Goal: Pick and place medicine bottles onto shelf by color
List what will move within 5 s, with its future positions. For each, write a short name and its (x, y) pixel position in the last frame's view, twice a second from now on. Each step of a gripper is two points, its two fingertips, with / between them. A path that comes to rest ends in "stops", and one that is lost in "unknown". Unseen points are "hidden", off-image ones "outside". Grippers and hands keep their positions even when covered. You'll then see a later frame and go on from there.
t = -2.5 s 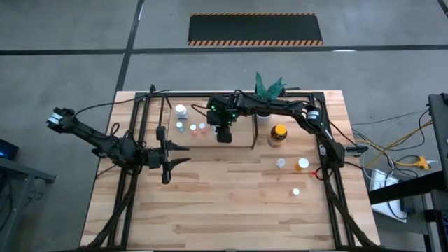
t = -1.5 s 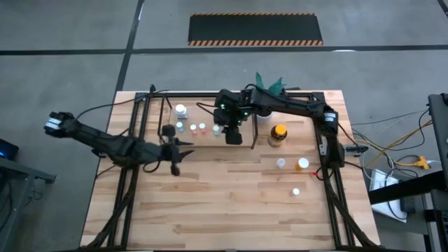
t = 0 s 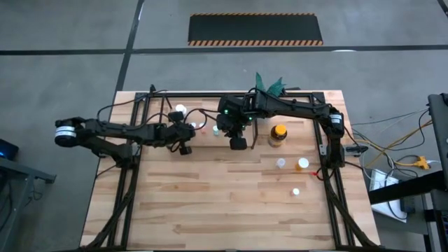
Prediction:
brown bottle with yellow cap: (278, 136) (278, 136) (278, 136) (278, 136) (278, 136) (278, 136) (277, 134) (275, 130) (257, 128) (235, 126) (231, 124)
robot's right gripper: (225, 135)/(224, 132) (233, 147)/(232, 144) (253, 140)/(253, 138) (277, 127)/(281, 123) (271, 131)/(282, 124) (273, 132)/(284, 125) (275, 131)/(282, 126) (278, 125)/(284, 119) (261, 124)/(267, 116) (232, 122)/(237, 113) (229, 120)/(233, 112)

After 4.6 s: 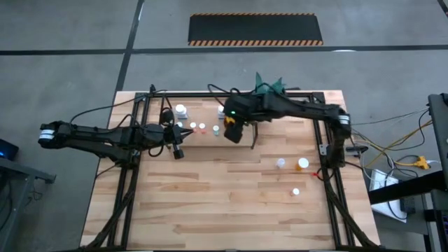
small translucent white bottle: (280, 164) (280, 164) (280, 164) (280, 164) (280, 164) (280, 164) (280, 164) (280, 164) (280, 164) (280, 164) (261, 169)
robot's left gripper: (193, 130)/(193, 130) (193, 130)/(193, 130) (193, 130)/(193, 130) (204, 150)/(204, 150) (216, 165)/(216, 165) (222, 167)/(222, 167) stops
robot's right gripper: (229, 122)/(234, 113) (229, 119)/(234, 111) (230, 120)/(235, 110) (238, 128)/(241, 115) (256, 155)/(256, 143) (270, 172)/(269, 161) (278, 175)/(279, 164) (282, 169)/(282, 157) (278, 169)/(281, 158) (277, 167)/(279, 160) (260, 174)/(260, 168)

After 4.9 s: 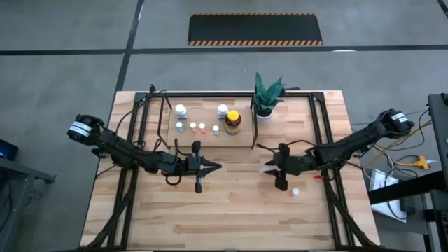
small translucent white bottle: (266, 169) (242, 172) (233, 173) (230, 173) (230, 173) hidden hidden hidden hidden hidden (204, 114)
robot's left gripper: (222, 166)/(222, 166) (222, 166)/(222, 166) (222, 166)/(222, 166) (222, 166)/(222, 166) (225, 170)/(225, 170) (231, 168)/(232, 175) (230, 167)/(232, 178) (231, 169)/(232, 176) (224, 152)/(225, 159) (199, 105)/(204, 110) (203, 108)/(207, 114)
robot's right gripper: (263, 172)/(264, 167) (237, 176)/(237, 170) (225, 175)/(225, 169) (228, 176)/(226, 166) (243, 167)/(241, 157) (253, 164)/(251, 153) stops

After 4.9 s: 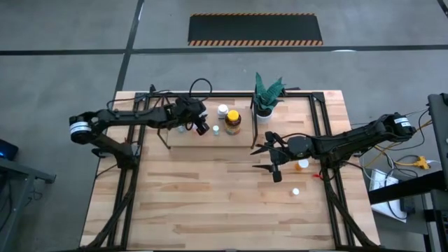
robot's left gripper: (202, 109)/(206, 114) (204, 109)/(207, 114) (205, 111)/(208, 116) (205, 111)/(208, 116) (204, 108)/(209, 116) (220, 116)/(224, 127) (224, 130)/(227, 141) (224, 146)/(225, 158) (198, 130)/(201, 139) (203, 131)/(203, 131) (209, 130)/(209, 130)

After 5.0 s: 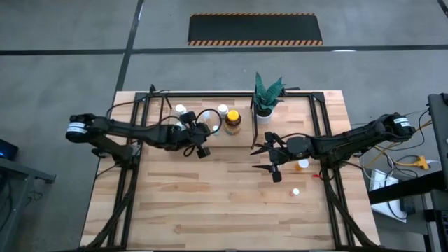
robot's left gripper: (209, 130)/(209, 130) (204, 124)/(204, 124) (201, 125)/(201, 125) (202, 126)/(202, 126) (204, 126)/(204, 126) (197, 124)/(197, 124) (193, 121)/(193, 121) (194, 123)/(194, 124) (193, 124)/(194, 124) (199, 124)/(199, 125) (212, 149)/(212, 149)
robot's right gripper: (251, 165)/(250, 154) (251, 165)/(250, 154) (251, 165)/(250, 154) (251, 165)/(250, 154) (251, 165)/(250, 154) (251, 165)/(250, 154) (251, 165)/(250, 154) (251, 165)/(250, 154) (251, 165)/(250, 154) (251, 164)/(250, 154) (258, 174)/(257, 165)

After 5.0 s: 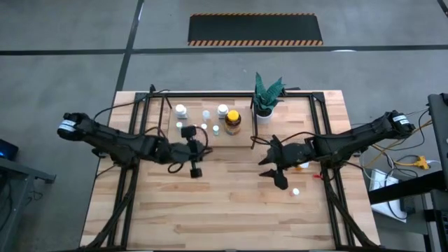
small pink bottle with white cap: (295, 193) hidden hidden hidden (264, 198) (243, 167) hidden hidden hidden hidden hidden
robot's left gripper: (212, 149)/(212, 149) (213, 154)/(213, 154) (214, 154)/(214, 154) (214, 154)/(214, 154) (215, 154)/(215, 154) (218, 165)/(218, 166) (211, 153)/(212, 153) (204, 148)/(205, 149) (201, 147)/(201, 147) stops
robot's right gripper: (258, 174)/(257, 165) (293, 192)/(299, 186) (293, 197)/(299, 190) (292, 197)/(298, 191) (276, 204)/(278, 201) (239, 168)/(239, 163) (238, 146)/(236, 141) (239, 134)/(238, 130) (242, 134)/(241, 130) (243, 135)/(242, 131) (242, 138)/(241, 134)

